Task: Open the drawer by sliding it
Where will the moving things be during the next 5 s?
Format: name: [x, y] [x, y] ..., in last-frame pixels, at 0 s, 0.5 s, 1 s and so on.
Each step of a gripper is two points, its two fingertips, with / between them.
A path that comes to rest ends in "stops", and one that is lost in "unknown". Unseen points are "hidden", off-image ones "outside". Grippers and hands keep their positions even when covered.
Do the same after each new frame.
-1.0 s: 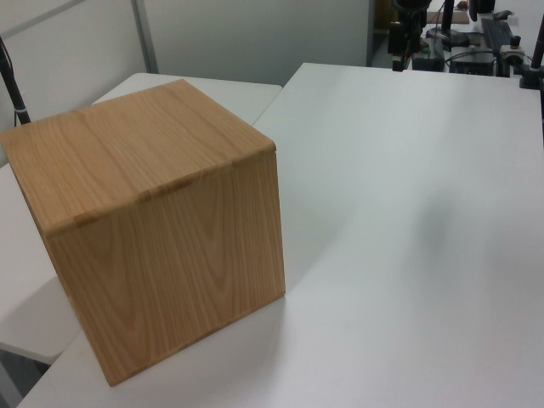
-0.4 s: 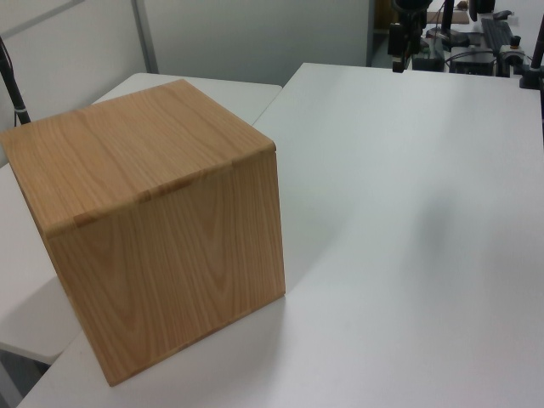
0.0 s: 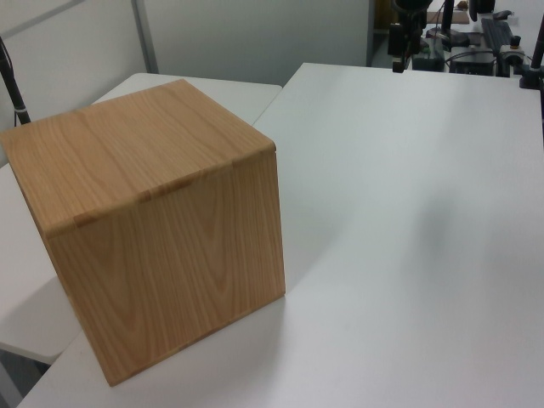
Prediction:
gripper: [412, 55]/[398, 72] [410, 60]/[395, 77] [392, 77]/[368, 90] [339, 109]/[308, 111] [286, 125]/[254, 111] [251, 143]/[226, 127] [247, 127]/[231, 116] [248, 136]/[234, 128] [247, 137]/[236, 130] [243, 136]/[237, 132] [252, 131]/[246, 128]

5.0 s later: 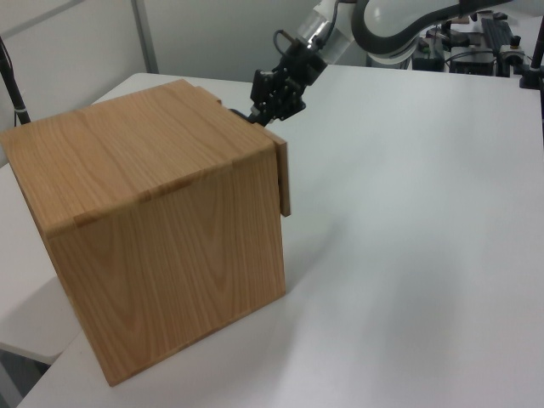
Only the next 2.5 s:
wooden drawer: [200, 166] [257, 145] [292, 132] [301, 128] stops
gripper: [254, 130]/[248, 127] [297, 122]/[291, 120] [337, 109]/[331, 108] [366, 87]/[357, 84] [402, 59]/[388, 59] [428, 34]/[412, 48]

